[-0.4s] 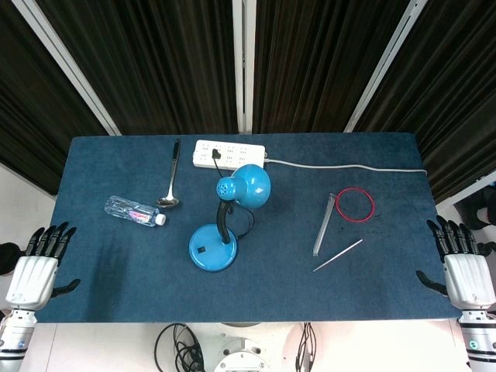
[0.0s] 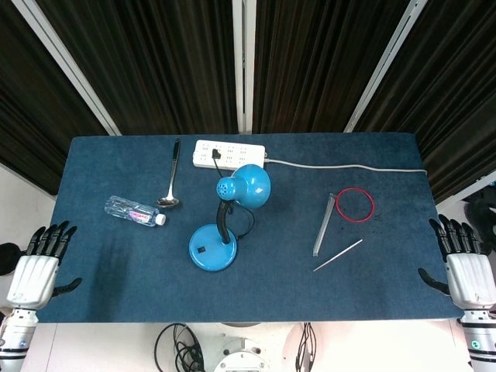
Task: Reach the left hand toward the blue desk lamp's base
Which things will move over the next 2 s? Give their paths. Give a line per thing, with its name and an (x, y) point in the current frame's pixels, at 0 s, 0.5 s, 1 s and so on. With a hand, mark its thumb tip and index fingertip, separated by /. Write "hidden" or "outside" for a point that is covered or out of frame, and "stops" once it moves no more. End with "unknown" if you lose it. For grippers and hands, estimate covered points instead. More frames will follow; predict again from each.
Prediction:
left hand: (81, 280)/(75, 227) (109, 285)/(113, 236) (162, 284)/(182, 250) (183, 275)/(204, 249) (178, 277)/(203, 250)

